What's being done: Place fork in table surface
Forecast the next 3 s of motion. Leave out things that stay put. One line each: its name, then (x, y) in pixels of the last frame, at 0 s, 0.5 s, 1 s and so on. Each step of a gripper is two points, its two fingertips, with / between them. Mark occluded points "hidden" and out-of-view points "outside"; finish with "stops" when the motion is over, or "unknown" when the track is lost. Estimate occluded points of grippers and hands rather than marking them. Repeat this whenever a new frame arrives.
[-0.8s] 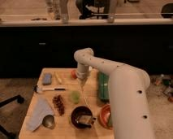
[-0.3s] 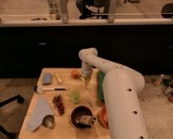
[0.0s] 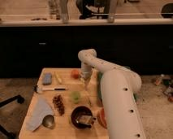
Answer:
robot's right gripper: (85, 86)/(85, 87) (87, 86)/(84, 88) (90, 84)/(80, 90) (90, 83)/(80, 90) (90, 83)/(80, 90) (90, 83)/(80, 90) (91, 81)/(80, 89)

